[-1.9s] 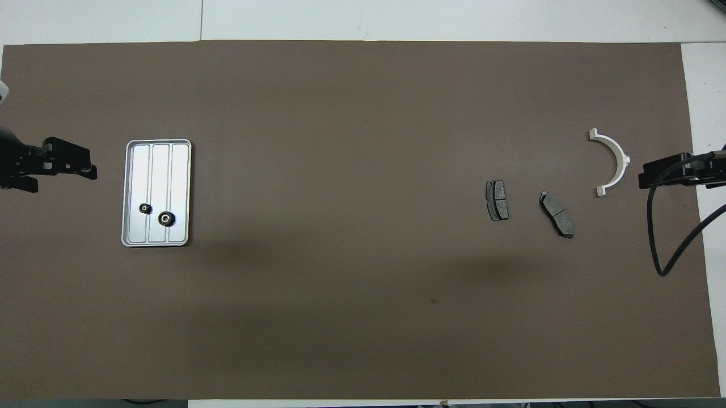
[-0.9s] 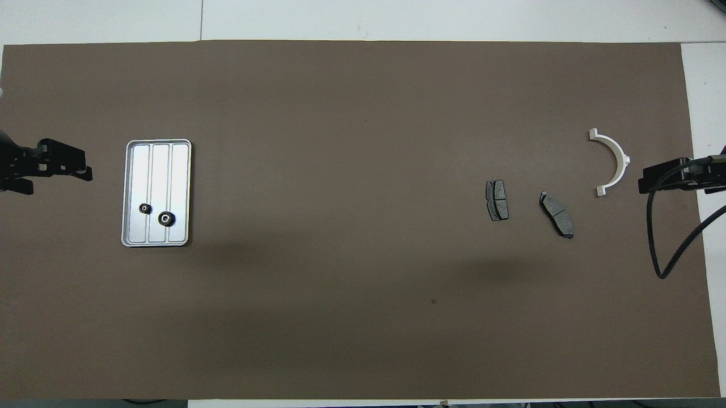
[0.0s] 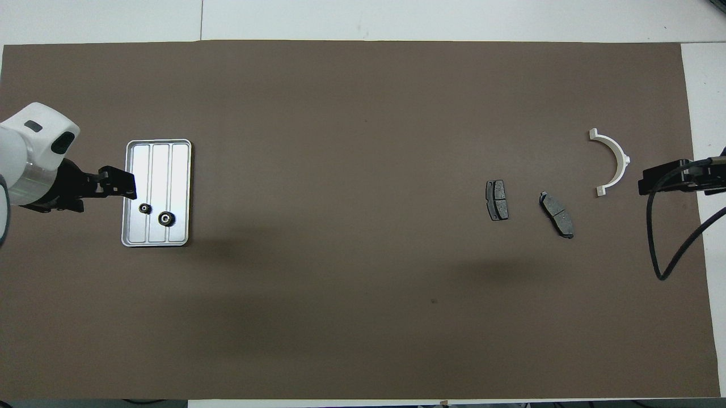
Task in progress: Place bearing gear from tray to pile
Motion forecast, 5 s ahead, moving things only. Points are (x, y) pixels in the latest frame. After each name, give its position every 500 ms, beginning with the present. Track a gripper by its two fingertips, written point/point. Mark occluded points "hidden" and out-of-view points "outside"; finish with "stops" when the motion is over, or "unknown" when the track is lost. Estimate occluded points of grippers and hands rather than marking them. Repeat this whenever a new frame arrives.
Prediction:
larger black bearing gear: (166, 219) (166, 219) (166, 219) (166, 219) (166, 219) (166, 219) (166, 218) (174, 200) (230, 190) hidden hidden
robot's left gripper: (130, 192)/(80, 205) (160, 208)/(124, 220) (173, 211)/(149, 222) (176, 215)/(152, 225) (177, 214)/(154, 225) (177, 214)/(154, 224) (174, 215)/(160, 221) (176, 195)/(162, 203) (250, 185)/(237, 195) (333, 192)/(322, 201) (349, 195)/(338, 204)
robot's right gripper: (707, 187)/(645, 187) (707, 187)/(645, 187) (705, 188)/(643, 189) (706, 186)/(644, 186) (714, 185)/(653, 185) (713, 184)/(651, 185) (712, 180)/(650, 180) (711, 181)/(649, 181) (712, 182)/(651, 184) (697, 174)/(639, 176) (667, 161)/(615, 162)

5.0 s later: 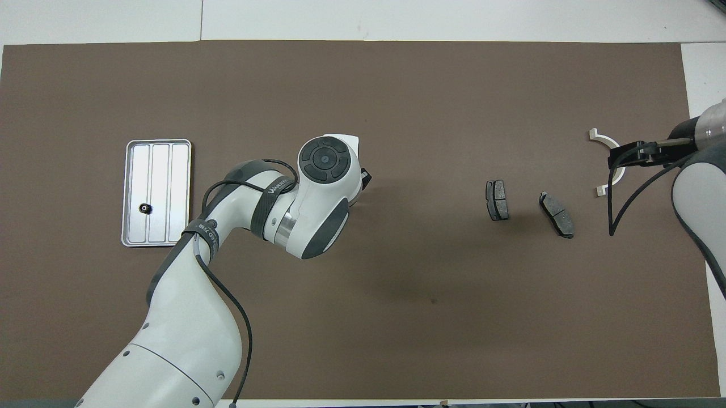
robot's left gripper: (349, 195)/(338, 204) (347, 192)/(333, 205) (269, 167)/(234, 194) (199, 189)/(157, 208) (178, 196)/(140, 210) (153, 201)/(123, 209) (150, 204)/(129, 210) (150, 203)/(130, 209) (150, 205)/(134, 210) stops
robot's right gripper: (666, 160)/(613, 162) (663, 156)/(612, 160) (586, 137)/(539, 139) (447, 167)/(404, 166) (391, 198)/(351, 195) (374, 203)/(335, 198) (374, 200)/(336, 195) (371, 195)/(332, 190) (365, 189)/(327, 184) (366, 191)/(328, 187) (364, 196)/(329, 192)

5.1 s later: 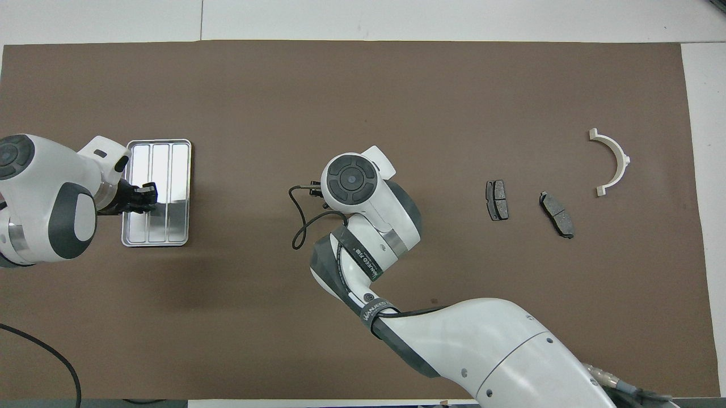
smaller black bearing gear: (146, 207) (172, 199) (218, 190) (271, 184) hidden hidden hidden hidden hidden (375, 182) (375, 182)
robot's left gripper: (150, 204)/(140, 207) (178, 195)/(169, 201) (224, 182)/(216, 188) (293, 176)/(285, 183) (356, 176)/(349, 183) (368, 168)/(361, 175) (376, 173)/(370, 181) (378, 178)/(372, 185) (380, 169)/(360, 194) (323, 138)/(298, 173) (182, 137)/(142, 170)
robot's right gripper: (363, 196)/(329, 192) (352, 195)/(337, 193) (362, 182)/(347, 181) (445, 137)/(430, 139) (559, 119)/(543, 124) (572, 140)/(559, 145) (565, 156)/(551, 161) (562, 150)/(526, 160) (531, 145)/(493, 153) (527, 146)/(489, 152) (463, 161)/(424, 163)

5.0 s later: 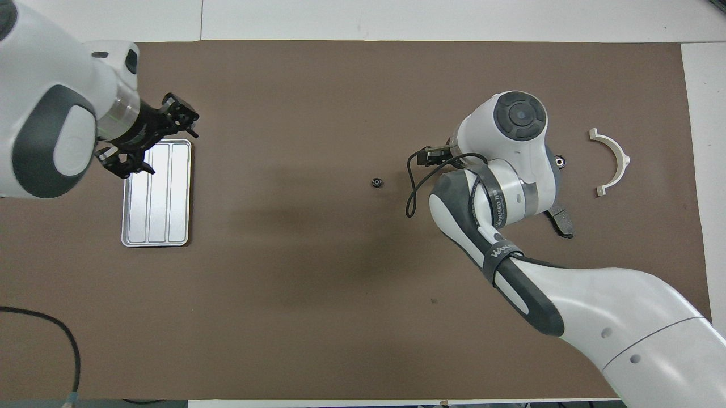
robot's left gripper: (189, 134)/(150, 167) (115, 161)/(67, 190) (77, 179)/(26, 201) (75, 180)/(23, 201) (75, 185)/(19, 204) (90, 189)/(33, 203) (90, 189)/(32, 203) (93, 187)/(35, 200) (99, 183)/(44, 196) stops
robot's right gripper: (467, 159)/(428, 161) (420, 185)/(382, 185) (402, 193)/(364, 191) (404, 185)/(366, 183) (402, 186)/(367, 184) (391, 182)/(373, 181) (387, 180)/(377, 180) (428, 156)/(417, 157) (509, 131)/(499, 133) (530, 142)/(521, 144) (532, 155)/(522, 158)

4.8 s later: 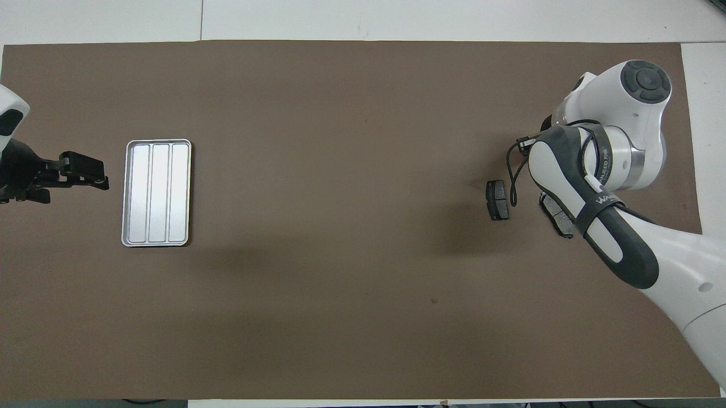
robot's right gripper: (535, 148)/(525, 151) (530, 160)/(520, 162) (529, 165)/(519, 167) (537, 159)/(504, 167) (565, 134)/(521, 142) (637, 140)/(580, 150) (669, 157)/(609, 165) (672, 159)/(612, 167) (673, 160)/(613, 168) (677, 160)/(616, 167) (681, 161)/(621, 167)

